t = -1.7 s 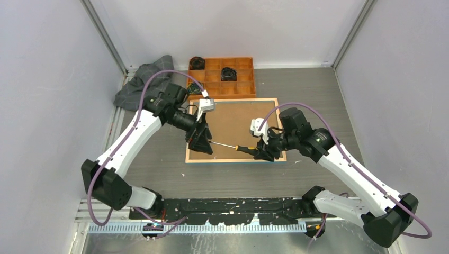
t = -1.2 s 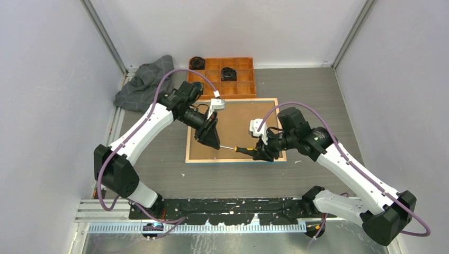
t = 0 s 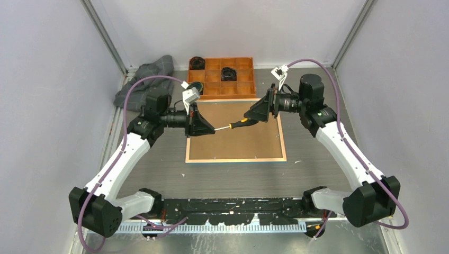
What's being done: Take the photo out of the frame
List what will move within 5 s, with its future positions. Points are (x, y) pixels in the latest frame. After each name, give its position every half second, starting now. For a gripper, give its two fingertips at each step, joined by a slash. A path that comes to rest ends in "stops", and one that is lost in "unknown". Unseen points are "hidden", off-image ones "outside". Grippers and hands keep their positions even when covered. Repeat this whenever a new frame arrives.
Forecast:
black and yellow screwdriver: (234, 126) (233, 121) (232, 121) (232, 121) (232, 121) (233, 123) (233, 125) (258, 116) (284, 107) stops
robot's left gripper: (215, 130)/(215, 130) (214, 127)/(214, 127) (214, 126)/(214, 127) (215, 126)/(215, 127) (215, 126)/(215, 127) (215, 128)/(215, 128) (204, 115)/(209, 124) (176, 112)/(192, 122) (172, 122)/(188, 132) (174, 123)/(189, 133) (163, 124)/(180, 132)
robot's right gripper: (245, 114)/(250, 108) (242, 122)/(244, 116) (236, 126)/(237, 122) (236, 125)/(237, 120) (236, 122)/(237, 118) (234, 122)/(235, 119) (238, 121)/(239, 119) (260, 111)/(264, 108) (283, 105)/(289, 103) (287, 105)/(293, 104) (278, 107)/(284, 105)

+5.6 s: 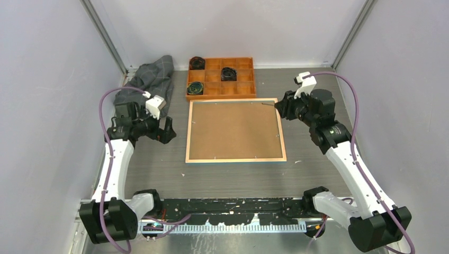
black and yellow screwdriver: (279, 106) (278, 107) (277, 108) (278, 107) (278, 105) (276, 101) (277, 100) (284, 103) (289, 107) (287, 118) (285, 128)
robot's left gripper: (159, 125)/(176, 134) (160, 125)/(176, 133) (173, 116)/(189, 123) (177, 113)/(192, 115) (180, 113)/(193, 115) (187, 114)/(195, 114) (191, 114)/(193, 114) stops
robot's right gripper: (276, 104)/(283, 102) (278, 103)/(285, 102) (275, 106)/(281, 105) (279, 105)/(285, 104) (277, 105)/(284, 104) (274, 103)/(280, 102) (274, 96)/(279, 94) (277, 103)/(283, 100) (287, 106)/(294, 105) (284, 122)/(291, 120) (284, 130)/(292, 128)

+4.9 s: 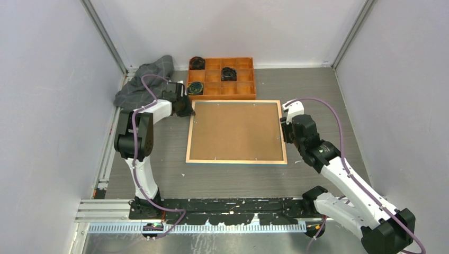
black and yellow screwdriver: (285, 127) (284, 130) (281, 132) (278, 129) (276, 126) (269, 114) (268, 104) (272, 100) stops
robot's right gripper: (285, 128)/(292, 126) (282, 135)/(289, 133) (281, 135)/(288, 133) (280, 134)/(286, 132) (279, 135)/(286, 132) (260, 107)/(267, 105) (271, 96)/(278, 95) (270, 102)/(275, 99) stops

